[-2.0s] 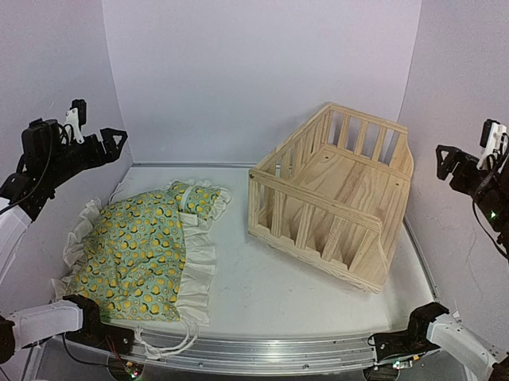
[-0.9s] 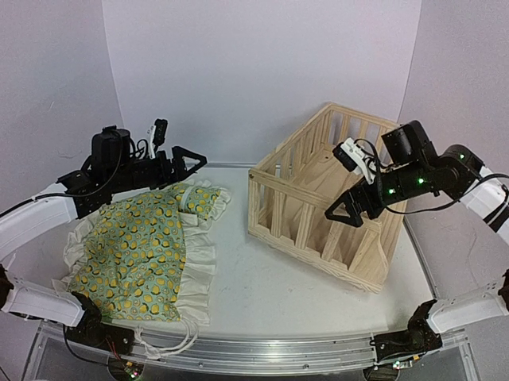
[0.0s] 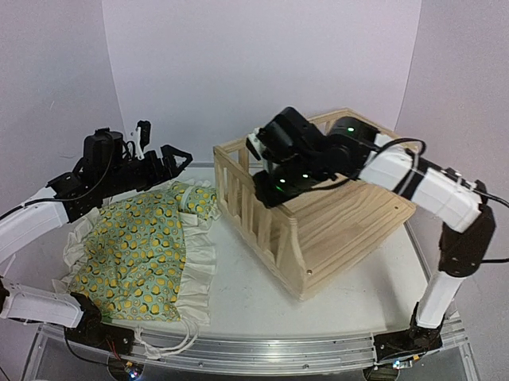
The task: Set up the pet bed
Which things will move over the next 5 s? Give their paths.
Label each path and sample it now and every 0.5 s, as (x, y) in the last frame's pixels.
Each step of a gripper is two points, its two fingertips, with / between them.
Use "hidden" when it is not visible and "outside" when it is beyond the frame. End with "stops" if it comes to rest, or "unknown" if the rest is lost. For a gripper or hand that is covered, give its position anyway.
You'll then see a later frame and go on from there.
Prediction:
wooden pet bed frame: (310, 202) (303, 191) (303, 191) (306, 190) (316, 186) (321, 186) stops
ruffled lemon-print mattress: (138, 257) (138, 257) (138, 257) (138, 257) (138, 257) (138, 257) (138, 257) (137, 260) (153, 240) (162, 227) (162, 229)
robot's left gripper: (168, 170)/(191, 158) (163, 178)/(186, 164) (196, 156)/(220, 141) (210, 149)/(232, 137) (226, 140)/(246, 130) (204, 139)/(230, 132) (144, 201)/(172, 198) (150, 207)/(151, 207) (154, 152)/(154, 152) (158, 158)/(158, 158) (159, 157)/(159, 157)
robot's right gripper: (259, 195)/(264, 193) (235, 121)/(270, 121) (390, 92)/(422, 96) (388, 138)/(409, 138) (400, 152)/(415, 153) (413, 136)/(441, 143) (328, 130)/(359, 128) (306, 128)/(337, 126) (224, 90)/(243, 101) (166, 133)/(189, 140) (183, 118)/(207, 140)

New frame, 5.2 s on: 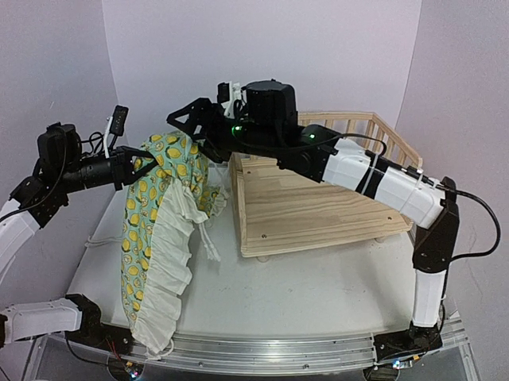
ruffled lemon-print mattress: (161, 229) (160, 229) (222, 194) (317, 178) (326, 212) (327, 213) (327, 213) (323, 210) (310, 200) stops
robot's left gripper: (160, 157)/(160, 158) (155, 154)/(156, 155) (139, 139)/(148, 150) (157, 149)/(170, 153) (159, 158)/(179, 151) (194, 189)/(209, 180) (207, 197)/(220, 188) (197, 193)/(210, 184) (195, 200)/(209, 190) (203, 204)/(217, 197) (213, 198)/(224, 194)
robot's right gripper: (168, 121)/(187, 141) (171, 125)/(172, 126) (259, 58)/(259, 58) (390, 121)/(390, 121) (375, 153)/(395, 153) (276, 150)/(292, 150) (263, 205)/(284, 199) (268, 176)/(269, 176) (247, 152)/(253, 154) (323, 142)/(350, 145) (359, 199)/(382, 200)

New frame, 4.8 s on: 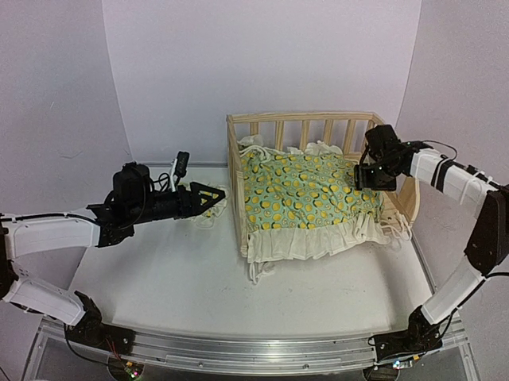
wooden pet bed frame: (321, 186) (321, 186) (321, 186) (321, 186) (321, 186) (321, 186) (321, 186) (323, 187) (326, 193) (328, 199) (323, 205)
ruffled lemon-print mattress: (312, 202) (312, 202) (314, 202) (318, 204) (321, 206) (321, 206) (321, 206) (326, 209) (339, 215) (341, 217) (336, 222)
robot's left gripper: (212, 199)/(224, 194) (218, 206)/(231, 205) (219, 208)/(233, 207) (211, 203)/(226, 201) (223, 205)/(237, 209) (193, 199)/(207, 205) (177, 193)/(187, 199) (171, 185)/(183, 187) (176, 189)/(197, 184) (185, 176)/(204, 168) (189, 173)/(207, 167)
robot's right gripper: (357, 183)/(379, 184) (371, 209)/(393, 213) (374, 221)/(384, 222) (403, 192)/(407, 192) (344, 160)/(371, 163) (223, 142)/(256, 144) (231, 168)/(249, 165) (235, 170)/(242, 169) (307, 214)/(315, 209) (302, 101)/(335, 102) (258, 173)/(272, 168)

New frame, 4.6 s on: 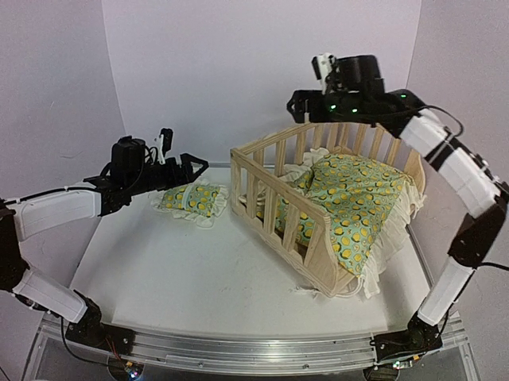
wooden pet bed frame: (328, 199) (322, 206) (317, 212) stops
ruffled lemon-print mattress: (341, 217) (335, 223) (331, 229) stops
robot's left gripper: (187, 173)/(207, 165) (188, 175)/(205, 170) (184, 182)/(200, 179) (178, 177)/(192, 175) (179, 183)/(192, 183) (181, 179)/(193, 181) (180, 181)/(193, 185) (201, 184)/(205, 192) (213, 188)/(212, 194) (206, 187)/(208, 192) (203, 179)/(206, 184)
robot's right gripper: (289, 107)/(322, 106) (255, 180)/(268, 175) (271, 184)/(285, 177) (283, 207)/(291, 194) (274, 211)/(281, 197) (265, 218)/(269, 206) (264, 210)/(264, 209) (245, 190)/(245, 190) (237, 183)/(237, 183) (280, 167)/(281, 167) (272, 203)/(273, 203)

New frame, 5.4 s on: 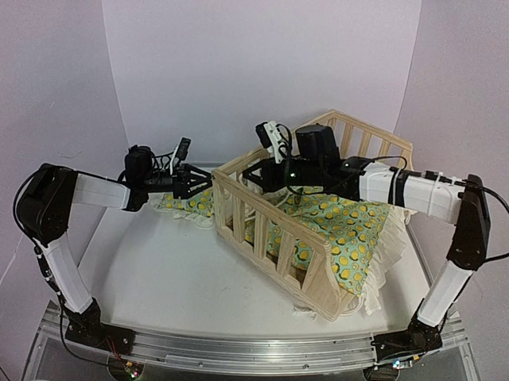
robot's left gripper: (211, 176)/(212, 183) (222, 184)/(219, 190) (226, 185)/(224, 190) (229, 190)/(229, 190) (209, 184)/(209, 184) (209, 201)/(209, 200) (209, 202)/(209, 201) (208, 204)/(208, 204) (208, 205)/(208, 205) (208, 205)/(208, 205) (203, 204)/(208, 202)
robot's right gripper: (244, 175)/(245, 175) (232, 180)/(233, 180) (228, 184)/(228, 184) (223, 185)/(229, 183) (274, 169)/(289, 159) (269, 193)/(274, 179) (272, 201)/(276, 184) (272, 203)/(274, 186) (273, 203)/(274, 188) (270, 207)/(270, 197) (271, 183)/(271, 183)

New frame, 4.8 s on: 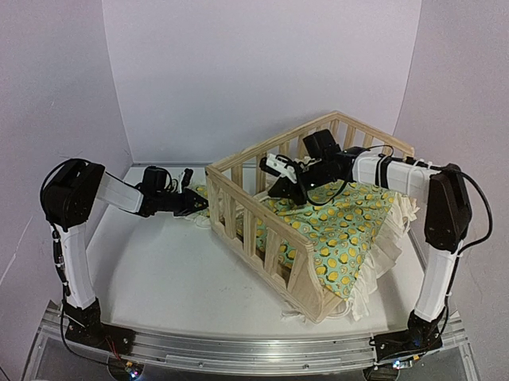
robot's left gripper: (206, 205)/(209, 204) (185, 201)/(197, 198) (176, 203)/(189, 201) (177, 204)/(188, 203) (174, 200)/(186, 199) (174, 201)/(185, 200) (187, 203)/(197, 208) (199, 227)/(208, 238) (201, 214)/(210, 226) (202, 206)/(212, 217) (209, 211)/(218, 221)
robot's right gripper: (270, 195)/(270, 195) (267, 183)/(268, 181) (287, 188)/(291, 174) (279, 201)/(280, 186) (273, 206)/(274, 192) (270, 207)/(270, 199) (273, 181)/(273, 181) (244, 198)/(244, 198) (227, 195)/(227, 195) (220, 192)/(220, 192) (223, 203)/(223, 203)

